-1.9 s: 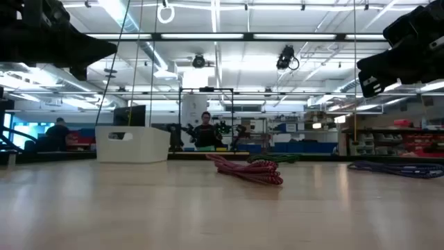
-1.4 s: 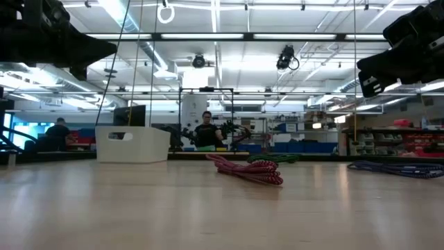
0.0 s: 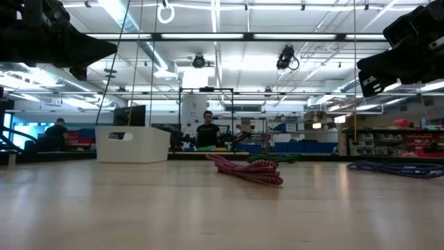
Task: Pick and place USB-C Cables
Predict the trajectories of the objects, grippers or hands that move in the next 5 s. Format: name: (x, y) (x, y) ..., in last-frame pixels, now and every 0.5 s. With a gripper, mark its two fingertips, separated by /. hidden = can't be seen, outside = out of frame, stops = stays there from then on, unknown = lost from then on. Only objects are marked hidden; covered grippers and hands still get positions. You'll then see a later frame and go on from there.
robot's left gripper: (116, 48)/(116, 47) (117, 49)/(116, 49) (117, 49)/(117, 49) (109, 9)/(108, 7) (138, 30)/(120, 25) (47, 81)/outside outside outside outside outside (37, 80)/outside
robot's right gripper: (358, 66)/(357, 67) (352, 50)/(351, 51) (351, 20)/(350, 21) (334, 53)/(334, 54) (334, 79)/(335, 81) (334, 81)/(336, 89) (336, 82)/(335, 91) (336, 80)/(335, 89) (342, 64)/(337, 78) outside/(313, 7) (373, 100)/(375, 101)

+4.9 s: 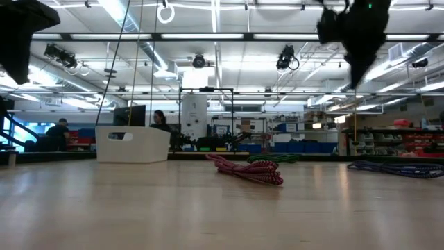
blue braided cable bundle: (396, 169) (396, 169) (396, 169) (396, 169) (397, 168) (392, 165) (348, 132) (263, 62) (235, 50) (234, 42) (241, 36)
robot's left gripper: (21, 83)/outside (80, 69)/(46, 73) (99, 55)/(81, 60) (106, 48)/(91, 47) (108, 47)/(94, 46) (111, 44)/(98, 43) (126, 38)/(117, 38) (132, 33)/(126, 34) (149, 31)/(159, 39) outside outside
robot's right gripper: (357, 87)/(357, 91) (369, 128)/(374, 130) (371, 153)/(376, 151) (402, 175)/(406, 170) (398, 175)/(399, 171) (398, 173)/(398, 173) (327, 132)/(327, 132) (243, 54)/(243, 54) (215, 42)/(215, 42) (221, 43)/(221, 44) (255, 70)/(255, 70)

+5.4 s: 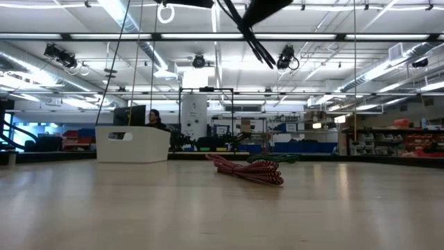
blue braided cable bundle: (246, 31) (244, 32) (244, 32) (243, 32) (203, 54) (180, 75) (163, 94) (146, 114) hidden hidden hidden
robot's left gripper: (213, 3)/outside outside (220, 2)/outside (217, 12)/(218, 11) (202, 36)/(202, 36) (164, 79)/(165, 79) (149, 80)/(150, 81) (144, 93)/(147, 96) (142, 97)/(153, 103) (152, 104)/(161, 103) (145, 106)/(152, 107)
robot's right gripper: (240, 30)/(240, 30) (238, 32)/(238, 32) (237, 31)/(236, 31) (236, 29)/(236, 29) (240, 22)/(234, 28) (265, 39)/(254, 49) (302, 100)/(288, 106) (288, 113)/(274, 119) stops

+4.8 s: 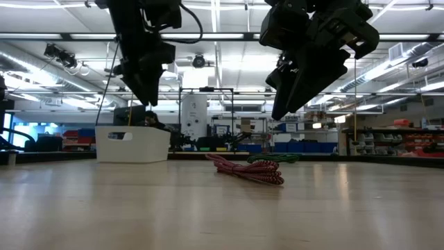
green braided cable bundle: (273, 159) (273, 159) (273, 159) (273, 159) (273, 159) (273, 159) (274, 159) (278, 158) (267, 134) (252, 39) (260, 6)
robot's left gripper: (147, 105)/(155, 105) (145, 113)/(152, 112) (143, 125)/(149, 127) (160, 116)/(166, 116) (220, 2)/outside outside outside outside outside outside outside
robot's right gripper: (289, 112)/(275, 119) (289, 112)/(275, 119) (288, 111)/(274, 119) (285, 119)/(273, 123) (279, 137)/(273, 130) (286, 146)/(280, 140) (280, 157)/(274, 152) (286, 165)/(281, 162) (273, 143)/(272, 143) (241, 29)/(241, 29) outside

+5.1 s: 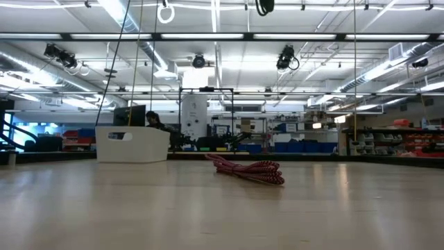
green braided cable bundle: (263, 3) (260, 3) (258, 3) (234, 16) (185, 52) (155, 96) (143, 115) (145, 125) (147, 132) stops
robot's left gripper: outside outside outside outside (179, 57)/(179, 58) (160, 89)/(161, 90) (150, 101)/(152, 101) (142, 102)/(150, 102) (149, 100)/(159, 100) (160, 97)/(168, 98) (168, 120)/(177, 121)
robot's right gripper: outside outside outside outside (256, 11)/(253, 14) (264, 13)/(261, 18) (280, 18)/(275, 24) (280, 17)/(274, 23) stops

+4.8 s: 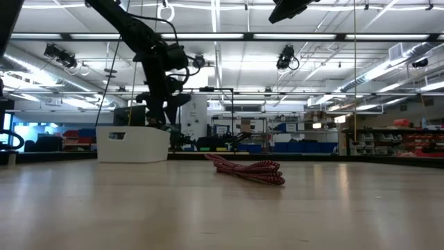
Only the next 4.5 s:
red braided cable bundle: (246, 170) (246, 170) (246, 170) (246, 170) (246, 170) (246, 170) (246, 170) (252, 170) (258, 169) (258, 169)
robot's left gripper: (166, 121)/(174, 123) (167, 121)/(175, 122) (161, 127)/(168, 127) (173, 108)/(178, 105) (192, 53)/(186, 46) (125, 28)/(104, 14) (29, 16)/outside outside outside outside
robot's right gripper: (275, 16)/(270, 21) (277, 17)/(271, 22) (278, 16)/(273, 22) (292, 31)/(286, 36) (348, 85)/(339, 90) (295, 79)/(292, 90) (260, 129)/(261, 138) (229, 164)/(233, 167) (242, 144)/(245, 144) (237, 151)/(244, 153)

